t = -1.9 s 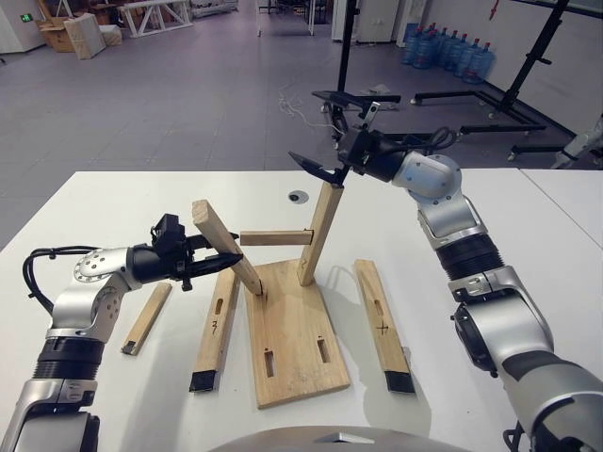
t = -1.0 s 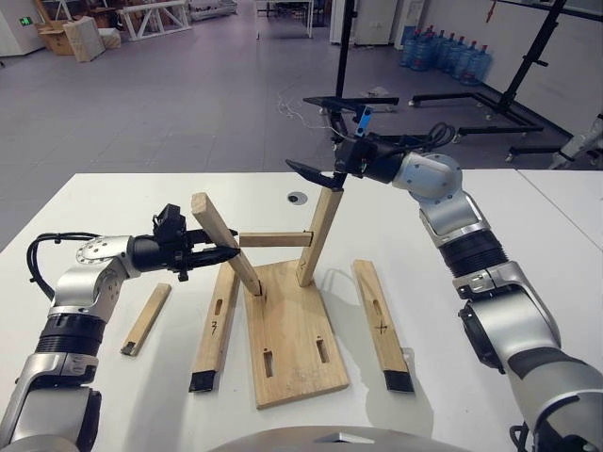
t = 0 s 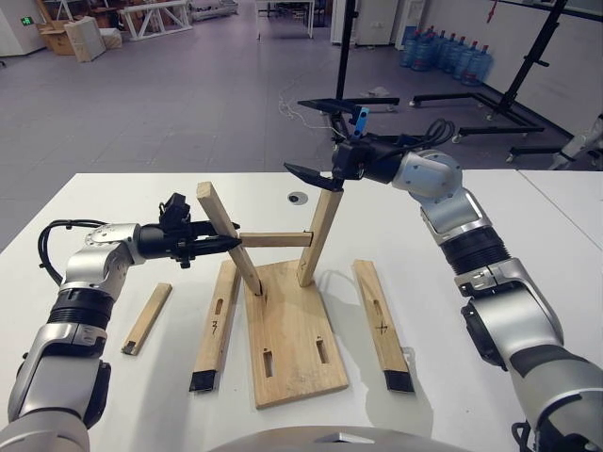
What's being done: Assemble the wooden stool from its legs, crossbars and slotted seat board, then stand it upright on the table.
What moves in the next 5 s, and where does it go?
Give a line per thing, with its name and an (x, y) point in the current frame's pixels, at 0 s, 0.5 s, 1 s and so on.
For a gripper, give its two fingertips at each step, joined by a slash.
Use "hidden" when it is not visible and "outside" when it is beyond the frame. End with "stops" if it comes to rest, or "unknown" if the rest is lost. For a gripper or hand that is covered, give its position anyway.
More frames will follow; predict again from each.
slotted wooden seat board: (293, 331) (295, 331) (297, 332) (297, 332) (296, 333) (295, 334) (294, 335) (291, 338) (287, 340) (286, 345) (288, 353)
wooden leg: (229, 236) (234, 239) (237, 239) (238, 240) (239, 240) (240, 239) (240, 238) (239, 240) (239, 242) (240, 245) (245, 250)
wooden leg marked 2: (320, 232) (324, 232) (327, 231) (328, 231) (329, 232) (330, 233) (332, 234) (330, 237) (329, 240) (332, 245) (340, 253)
short wooden crossbar: (276, 239) (278, 240) (280, 240) (282, 242) (283, 244) (285, 245) (286, 246) (285, 248) (283, 251) (285, 255) (291, 261)
left gripper: (242, 241)/(239, 226) (248, 247)/(246, 230) (251, 248)/(249, 231) (252, 248)/(250, 231) (253, 249)/(252, 232) (254, 249)/(253, 232) (254, 250)/(254, 232) (253, 253)/(254, 235) (251, 256)/(253, 238) (252, 261)/(254, 241) (252, 272)/(251, 247)
right gripper: (284, 164)/(297, 103) (272, 180)/(282, 119) (249, 165)/(261, 99) (261, 212)/(257, 163) (292, 216)/(284, 180) (324, 205)/(318, 178) (357, 194)/(352, 177) (328, 215)/(325, 189) (300, 236)/(298, 202) (295, 244)/(296, 208) (310, 240)/(313, 205)

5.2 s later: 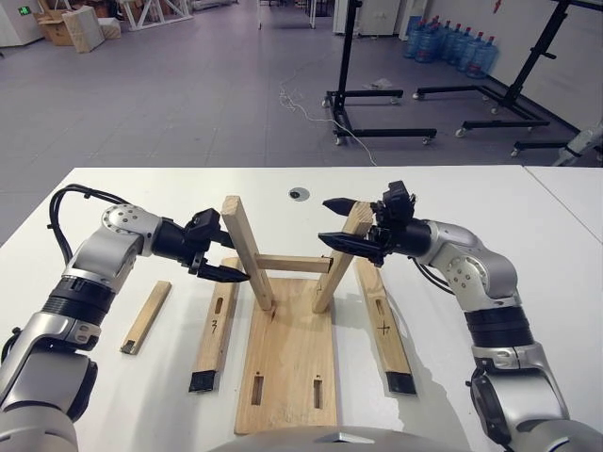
slotted wooden seat board: (289, 357) (289, 357) (289, 357) (289, 357) (289, 357) (286, 358) (274, 364) (279, 361) (284, 359) stops
wooden leg: (247, 251) (247, 251) (248, 251) (249, 250) (249, 250) (244, 252) (226, 258) stops
wooden leg marked 2: (343, 256) (343, 256) (343, 256) (341, 256) (343, 256) (338, 256) (320, 256) stops
short wooden crossbar: (294, 264) (294, 263) (294, 263) (294, 263) (295, 263) (290, 264) (273, 267) stops
short wooden crossbar: (146, 317) (146, 317) (148, 317) (158, 318) (174, 267) (257, 169) (303, 199) (301, 206) (301, 221) (348, 159) (411, 183)
left gripper: (251, 278)/(248, 250) (197, 253)/(186, 223) (167, 309)/(142, 294) (161, 330)/(145, 323) (175, 282)/(159, 278) (251, 198)/(232, 182) (292, 226)/(276, 208) (290, 233)/(274, 214) (289, 250)/(274, 230) (269, 290)/(257, 276) (269, 310)/(251, 288)
right gripper: (318, 235)/(322, 202) (364, 180)/(365, 147) (391, 160)/(396, 138) (386, 167)/(395, 148) (375, 166)/(383, 149) (312, 183)/(321, 175) (299, 173)/(306, 176) (296, 183)/(301, 184) (298, 199)/(301, 196) (373, 124)/(367, 125) (427, 159)/(422, 159)

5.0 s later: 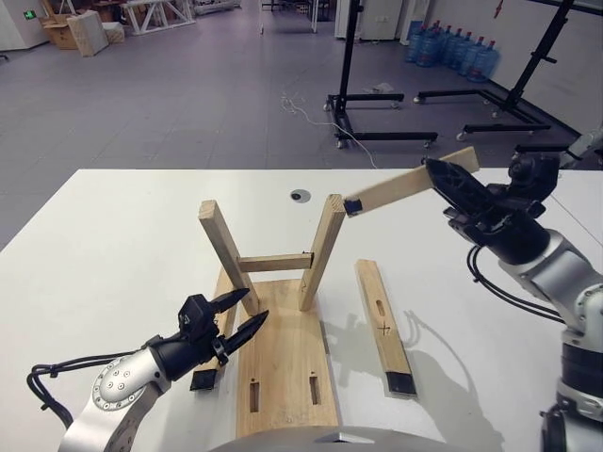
short wooden crossbar: (411, 183) (410, 231) (410, 280) (409, 289) (408, 287) (410, 289) (416, 290) (427, 287) (442, 280) (434, 270) (401, 260)
wooden leg marked 4: (383, 326) (383, 326) (383, 326) (383, 326) (383, 326) (385, 327) (392, 329) (406, 325) (428, 316) (427, 306) (398, 295)
left gripper: (269, 310)/(251, 288) (266, 312)/(245, 293) (263, 315)/(239, 298) (264, 319)/(240, 302) (265, 322)/(242, 305) (266, 325)/(243, 307) (265, 329)/(243, 311) (264, 332)/(242, 314) (263, 332)/(241, 314) (263, 331)/(241, 312) (265, 323)/(245, 304)
right gripper: (427, 159)/(422, 159) (418, 212)/(417, 214) (409, 264)/(413, 269) (407, 273)/(411, 278) (406, 270)/(411, 276) (408, 273)/(413, 278) (414, 275)/(419, 279) (423, 276)/(429, 276) (433, 281)/(439, 268) (426, 278)/(430, 258) (386, 286)/(407, 282)

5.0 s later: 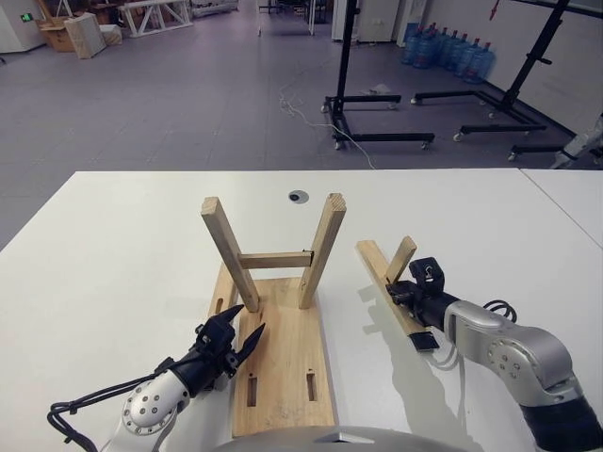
slotted wooden seat board: (282, 356) (282, 356) (282, 356) (282, 356) (282, 356) (282, 356) (282, 356) (269, 342) (243, 318) (237, 315) (237, 315)
wooden leg: (231, 252) (231, 252) (231, 252) (231, 252) (233, 251) (230, 252) (232, 251) (229, 237) (213, 212) (187, 216) (187, 216)
wooden leg marked 2: (322, 250) (322, 250) (323, 250) (324, 250) (325, 250) (321, 250) (323, 250) (317, 241) (296, 224) (274, 216) (274, 216)
short wooden crossbar: (276, 260) (276, 260) (276, 260) (276, 260) (279, 259) (275, 260) (277, 259) (273, 247) (256, 225) (232, 223) (232, 223)
short wooden crossbar: (401, 260) (400, 262) (401, 260) (401, 259) (402, 259) (400, 257) (404, 257) (440, 182) (487, 48) (381, 97) (309, 171)
wooden leg marked 4: (398, 295) (398, 295) (398, 294) (398, 293) (400, 293) (397, 292) (398, 292) (405, 207) (397, 56) (282, 109) (216, 191)
left gripper: (265, 323)/(245, 304) (259, 317)/(238, 299) (261, 314)/(240, 296) (262, 311)/(241, 293) (264, 311)/(242, 294) (267, 327)/(243, 311) (268, 320)/(246, 304) (255, 272)/(230, 257) (233, 215)/(207, 193) (239, 234)/(215, 198) (245, 239)/(225, 201)
right gripper: (386, 286)/(407, 282) (386, 227)/(414, 222) (407, 192)/(437, 189) (429, 157)/(460, 155) (434, 169)/(468, 169) (396, 294)/(430, 286) (386, 309)/(415, 300) (395, 230)/(416, 228) (384, 107)/(401, 108) (296, 185)/(319, 165) (262, 259)/(275, 226)

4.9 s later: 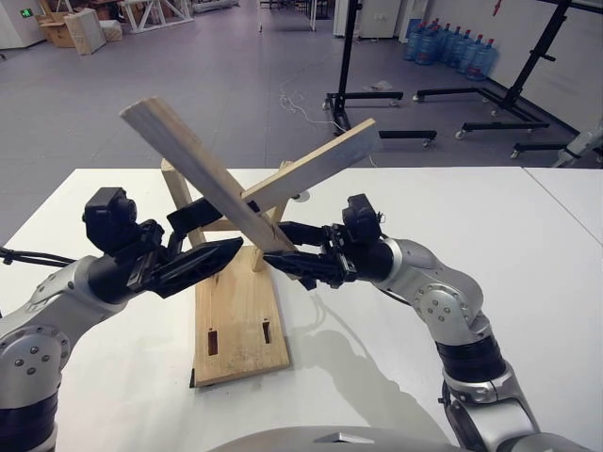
slotted wooden seat board: (237, 315) (237, 315) (237, 315) (237, 315) (237, 315) (239, 312) (284, 305) (324, 303) (333, 290) (330, 280) (324, 276)
wooden leg: (187, 216) (187, 216) (187, 216) (187, 216) (187, 216) (193, 213) (225, 220) (265, 227) (286, 210) (291, 197) (289, 192)
wooden leg marked 2: (274, 216) (274, 216) (274, 216) (275, 216) (275, 216) (279, 215) (301, 206) (338, 207) (361, 201) (366, 196) (364, 193)
short wooden crossbar: (232, 223) (232, 223) (232, 223) (232, 223) (232, 223) (236, 221) (264, 222) (302, 224) (323, 212) (327, 203) (325, 200)
short wooden crossbar: (310, 168) (304, 184) (298, 201) (263, 192) (228, 183) (200, 177) (202, 185) (208, 193) (217, 202) (224, 207) (236, 211)
wooden leg marked 4: (217, 187) (213, 204) (209, 221) (175, 218) (141, 215) (113, 213) (118, 222) (126, 228) (137, 233) (146, 234) (160, 233)
left gripper: (243, 239)/(222, 200) (252, 238)/(238, 205) (260, 236)/(253, 211) (229, 229)/(221, 205) (197, 222)/(188, 199) (172, 217)/(163, 194) (177, 224)/(166, 202) (185, 230)/(173, 209) (193, 237)/(181, 216) (201, 240)/(189, 218) (211, 241)/(200, 220)
right gripper: (263, 256)/(276, 224) (260, 268)/(272, 234) (256, 280)/(269, 245) (255, 266)/(272, 241) (253, 253)/(275, 237) (254, 242)/(278, 236) (280, 235)/(300, 232) (318, 235)/(338, 234) (334, 238)/(356, 231) (335, 238)/(359, 230) (334, 231)/(359, 226)

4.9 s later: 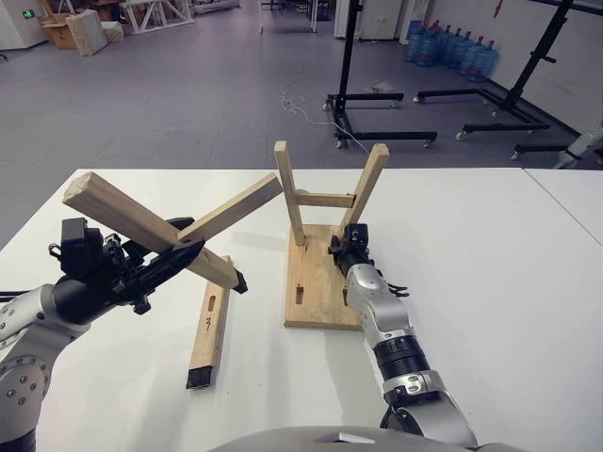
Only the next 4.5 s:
slotted wooden seat board: (324, 276) (324, 276) (323, 277) (324, 277) (326, 276) (327, 275) (331, 277) (336, 279) (338, 277) (340, 276)
short wooden crossbar: (230, 209) (260, 220) (290, 231) (312, 239) (323, 243) (334, 248) (341, 255) (346, 258) (350, 256) (354, 254)
wooden leg marked 4: (153, 233) (192, 237) (231, 241) (259, 243) (271, 244) (281, 246) (286, 255) (290, 263) (298, 263) (304, 263)
left gripper: (205, 240)/(194, 218) (235, 245)/(226, 224) (265, 250)/(258, 230) (287, 254)/(281, 234) (296, 256)/(292, 235) (306, 260)/(302, 238) (312, 271)/(308, 247) (317, 279)/(314, 255) (324, 277)/(318, 254) (330, 276)/(322, 253)
right gripper: (332, 237)/(356, 232) (346, 208)/(369, 202) (360, 178)/(382, 172) (367, 161)/(389, 154) (364, 164)/(385, 156) (361, 166)/(383, 158) (360, 166)/(381, 159) (359, 167)/(380, 159) (362, 168)/(384, 159) (365, 169)/(386, 158)

